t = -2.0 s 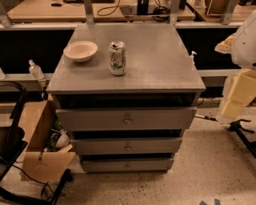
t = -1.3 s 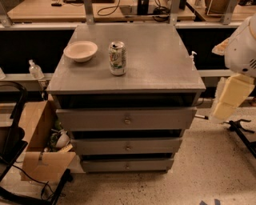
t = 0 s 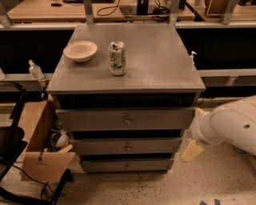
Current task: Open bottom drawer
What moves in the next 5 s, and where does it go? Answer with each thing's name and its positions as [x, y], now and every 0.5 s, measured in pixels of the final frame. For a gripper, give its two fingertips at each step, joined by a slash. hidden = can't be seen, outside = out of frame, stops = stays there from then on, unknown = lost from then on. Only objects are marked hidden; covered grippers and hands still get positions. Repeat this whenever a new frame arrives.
robot gripper with yellow fingers: [197, 109]/[183, 159] [198, 108]/[183, 158] [191, 116]/[178, 163] [180, 128]/[171, 173] [172, 137]/[166, 178] [169, 146]/[166, 187] [165, 147]/[163, 188] [156, 153]/[155, 191] [149, 158]/[148, 193] [148, 157]/[148, 191] [149, 155]/[149, 186]

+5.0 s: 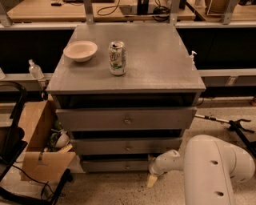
robot gripper with yellow fingers: [149, 155]/[149, 186] [150, 157]/[150, 177] [153, 159]/[153, 169] [159, 172]/[159, 179] [159, 176]/[159, 183] [158, 161]/[158, 174] [160, 150]/[158, 177] [156, 156]/[156, 173] [153, 163]/[153, 169] [150, 167]/[150, 174] [151, 165]/[151, 172]

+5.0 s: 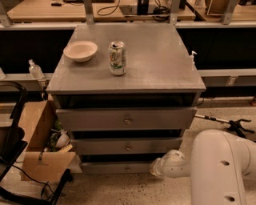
robot gripper with yellow fingers: [151, 165]/[151, 172] [151, 164]/[151, 170] [151, 164]/[151, 170] [151, 161]/[151, 176] [152, 154]/[152, 185] [151, 154]/[152, 185] [150, 155]/[151, 185] [149, 158]/[149, 180] [149, 159]/[149, 172] stops

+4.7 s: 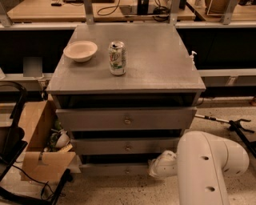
grey bottom drawer: [127, 166] [127, 166] [127, 167] [127, 168] [127, 169] [127, 170] [127, 171] [127, 171] [127, 173] stops
robot gripper with yellow fingers: [149, 161]/[149, 173] [149, 161]/[149, 173] [149, 163]/[149, 174] [149, 165]/[149, 175] [149, 166]/[149, 176] [149, 167]/[149, 177] [149, 169]/[149, 178] [148, 170]/[148, 180] [148, 173]/[148, 182] [147, 174]/[147, 183] [147, 175]/[147, 184]

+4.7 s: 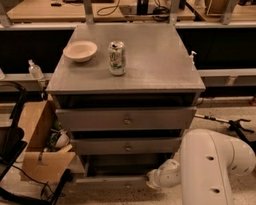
grey bottom drawer: [127, 173] [127, 174] [127, 174] [127, 174] [127, 174] [127, 174] [127, 175] [127, 176] [127, 176] [127, 178] [127, 179]
robot gripper with yellow fingers: [147, 174]/[147, 184] [147, 175]/[147, 184] [147, 175]/[147, 185] [147, 176]/[147, 187] [146, 167]/[150, 203] [146, 171]/[148, 199] [146, 175]/[148, 196] [148, 178]/[148, 193] [148, 180]/[148, 192] [148, 182]/[149, 193] [149, 185]/[149, 195]

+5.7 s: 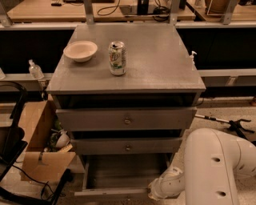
robot gripper with yellow fingers: [149, 186]/[149, 195] [149, 188]/[149, 197] [149, 189]/[149, 199] [149, 190]/[149, 200] [149, 191]/[149, 201] [148, 191]/[149, 203] [148, 191]/[149, 203] [148, 191]/[149, 203] [148, 191]/[149, 203] [148, 186]/[150, 203] [148, 184]/[151, 203]

